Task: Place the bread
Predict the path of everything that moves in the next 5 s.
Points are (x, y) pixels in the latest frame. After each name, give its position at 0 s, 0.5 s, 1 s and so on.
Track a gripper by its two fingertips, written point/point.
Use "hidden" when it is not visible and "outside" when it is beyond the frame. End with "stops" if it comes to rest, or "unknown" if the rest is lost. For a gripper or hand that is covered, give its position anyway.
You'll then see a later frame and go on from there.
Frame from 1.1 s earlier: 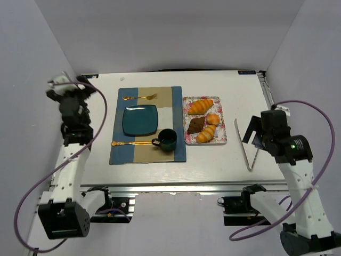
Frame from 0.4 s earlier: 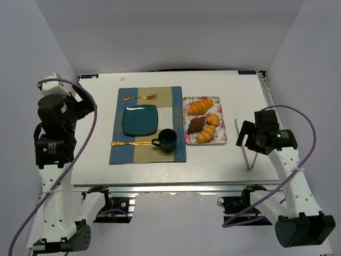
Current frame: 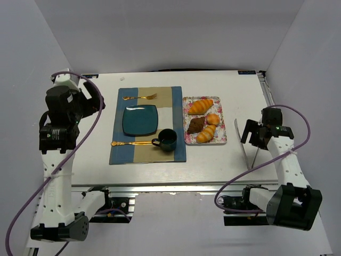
round bread roll: (213, 119) (213, 119) (213, 119) (213, 119) (213, 119) (213, 119) (213, 119) (213, 119) (215, 115) (217, 109) (178, 105)
metal tongs: (250, 143) (250, 143) (250, 143) (251, 142) (254, 136) (250, 121) (236, 116) (218, 116) (220, 116) (223, 114) (184, 111)
robot's left gripper: (82, 104)/(102, 97) (91, 96)/(111, 92) (88, 96)/(109, 92) (85, 96)/(106, 92) (84, 93)/(106, 89) (84, 84)/(106, 80) (87, 80)/(108, 76) (86, 80)/(108, 76) (86, 81)/(107, 76) (85, 81)/(107, 77) (83, 83)/(105, 78)
robot's right gripper: (243, 142)/(260, 147) (242, 147)/(258, 150) (243, 149)/(259, 153) (241, 151)/(257, 154) (249, 143)/(258, 145) (250, 127)/(259, 129) (217, 114)/(226, 114) (217, 121)/(226, 121) (217, 129)/(227, 128) (221, 122)/(228, 122) (170, 101)/(176, 100)

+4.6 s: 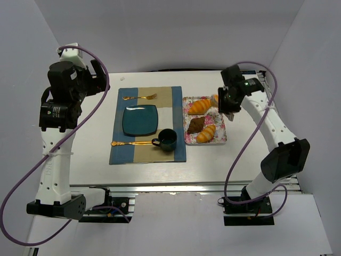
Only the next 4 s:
round bread roll: (218, 101) (169, 105) (141, 109) (145, 110) stops
metal tongs: (223, 108) (176, 112) (149, 115) (151, 115) (175, 112) (235, 117) (249, 134) (248, 141) (247, 143)
robot's left gripper: (85, 81)/(107, 77) (82, 83)/(104, 79) (85, 87)/(107, 84) (86, 88)/(108, 85) (87, 89)/(109, 86) (88, 88)/(110, 86) (89, 88)/(111, 86) (87, 88)/(110, 86) (83, 92)/(105, 87)
robot's right gripper: (221, 113)/(227, 113) (162, 111)/(168, 109) (153, 121)/(158, 118) (154, 124)/(165, 119) (156, 109)/(168, 105) (236, 125)/(248, 128) (242, 142)/(254, 146) (237, 148)/(253, 154) (249, 128)/(265, 138)

